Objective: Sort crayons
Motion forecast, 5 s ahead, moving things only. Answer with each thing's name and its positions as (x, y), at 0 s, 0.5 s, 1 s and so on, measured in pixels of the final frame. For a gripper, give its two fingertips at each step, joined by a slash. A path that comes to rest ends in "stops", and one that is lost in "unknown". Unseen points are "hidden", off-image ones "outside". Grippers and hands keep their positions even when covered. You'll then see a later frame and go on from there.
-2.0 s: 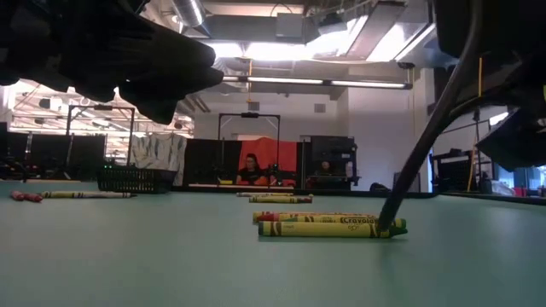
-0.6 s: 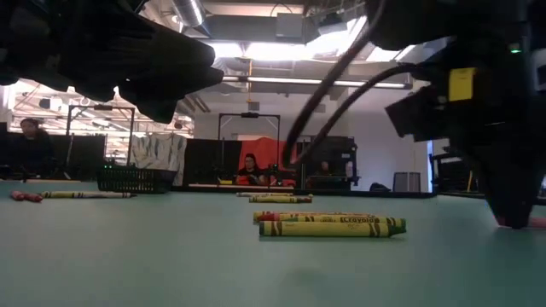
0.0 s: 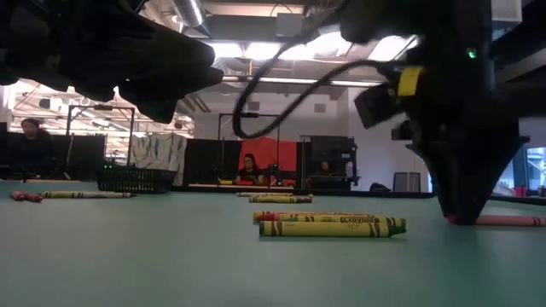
robot's left gripper: (222, 73)/(211, 57) (222, 75)/(210, 59) (222, 78)/(211, 62) (222, 78)/(211, 62) (222, 75)/(210, 59) (221, 74)/(209, 58) (227, 78)/(217, 63) (232, 75)/(224, 60) (262, 125)/(261, 120) (229, 141)/(232, 140) (237, 159)/(240, 159)
robot's right gripper: (474, 220)/(460, 215) (515, 210)/(490, 203) (508, 230)/(500, 227) (487, 212)/(485, 211) outside outside outside (491, 91)/(473, 91) (365, 161)/(365, 154) (326, 170)/(328, 166) (307, 149)/(307, 150)

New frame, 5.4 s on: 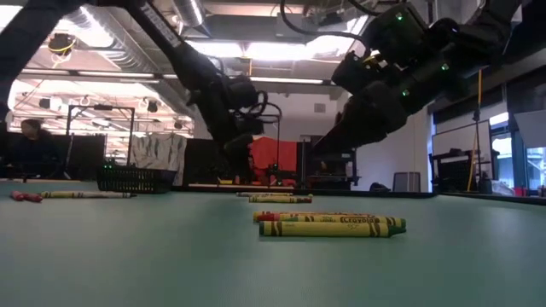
pale-wrapped crayon: (257, 194) (257, 194) (257, 194) (249, 150) (242, 115) hidden hidden hidden hidden hidden hidden
robot's left gripper: (248, 181)/(250, 181) (243, 193)/(245, 194) (243, 198)/(243, 198) (244, 172)/(244, 172) (216, 98)/(216, 98) (98, 48)/(98, 48) outside outside outside (185, 39)/(186, 38) (239, 91)/(239, 91)
robot's right gripper: (312, 153)/(310, 155) (312, 153)/(310, 155) (311, 153)/(310, 155) (311, 154)/(312, 159) (311, 152)/(311, 157) (308, 144)/(308, 150) (306, 140)/(306, 147) (306, 140)/(306, 146) (305, 140)/(306, 146) (314, 144)/(313, 150) (334, 160)/(334, 164)

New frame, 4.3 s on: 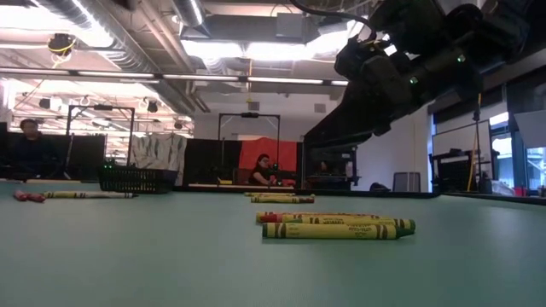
yellow crayon: (266, 194) (266, 194) (266, 194) (266, 194) (266, 194) (266, 194) (266, 194) (262, 172) (227, 165) (185, 164) (151, 163)
robot's left gripper: (139, 12)/(135, 4) (219, 79)/(219, 79) (257, 120)/(259, 120) (247, 173)/(248, 175) (249, 188)/(249, 189) (251, 195)/(251, 196) (249, 196)/(249, 197) (249, 174)/(249, 174) (217, 127)/(217, 127) (149, 144)/(150, 144) (136, 154)/(137, 156)
robot's right gripper: (306, 140)/(306, 146) (322, 152)/(322, 157) (341, 165)/(341, 169) (347, 175)/(348, 179) (348, 177)/(349, 180) (348, 178)/(349, 181) (349, 179)/(350, 181) (351, 181)/(352, 183) stops

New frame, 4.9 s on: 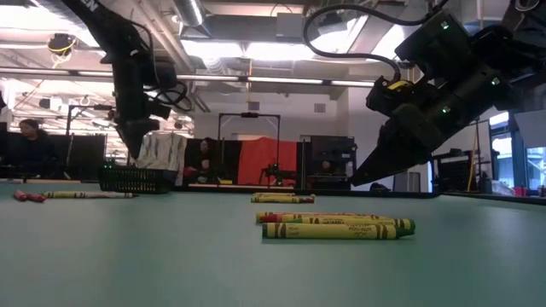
yellow crayon: (274, 194) (274, 194) (274, 194) (274, 194) (274, 194) (274, 194) (274, 194) (269, 176) (238, 149) (201, 128) (170, 134)
robot's left gripper: (135, 155)/(136, 156) (172, 137)/(175, 137) (228, 135)/(230, 133) (250, 168)/(252, 167) (262, 189)/(262, 189) (259, 195)/(260, 195) (257, 196)/(257, 196) (252, 178)/(252, 178) (235, 137)/(235, 137) (183, 122)/(183, 122) (152, 128)/(152, 128)

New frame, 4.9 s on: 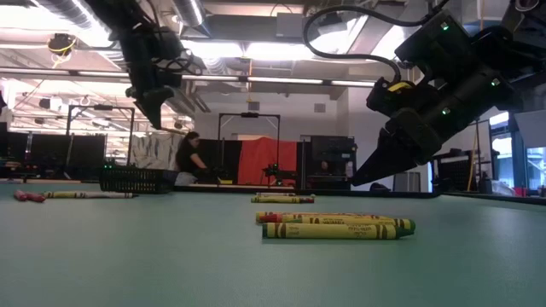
yellow crayon: (172, 131) (163, 144) (154, 156) (149, 168) hidden hidden hidden hidden hidden hidden hidden
robot's left gripper: (157, 127)/(157, 127) (139, 145)/(139, 145) (139, 151)/(139, 151) (136, 159)/(136, 160) (137, 156)/(139, 157) (185, 127)/(187, 127) (229, 114)/(230, 113) (258, 154)/(258, 153) (262, 181)/(261, 181) (266, 171)/(268, 173) (257, 177)/(259, 176)

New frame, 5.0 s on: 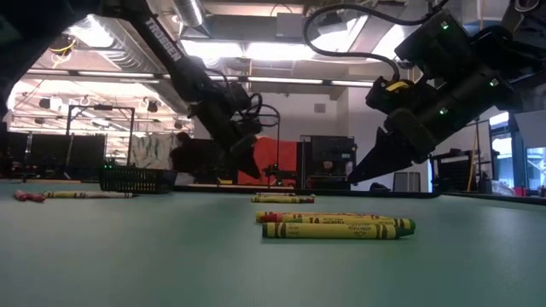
gray-wrapped crayon: (275, 194) (274, 194) (272, 194) (271, 194) (242, 194) (229, 195) (230, 195) (219, 195) (221, 195) hidden hidden
robot's left gripper: (257, 177)/(259, 176) (258, 192)/(260, 192) (258, 191)/(258, 191) (246, 196)/(246, 196) (254, 177)/(256, 177) (220, 192)/(224, 193) (226, 194)/(231, 194) (226, 194)/(231, 196) (228, 196)/(229, 196) (231, 149)/(232, 149) (175, 57)/(174, 56)
robot's right gripper: (349, 181)/(351, 181) (349, 182)/(351, 182) (348, 182)/(351, 182) (348, 181)/(351, 182) (349, 182)/(351, 182) (349, 182)/(351, 182) (349, 182)/(351, 182) (349, 182)/(351, 182) (349, 182)/(351, 182) (347, 180)/(350, 180) (331, 153)/(333, 159)

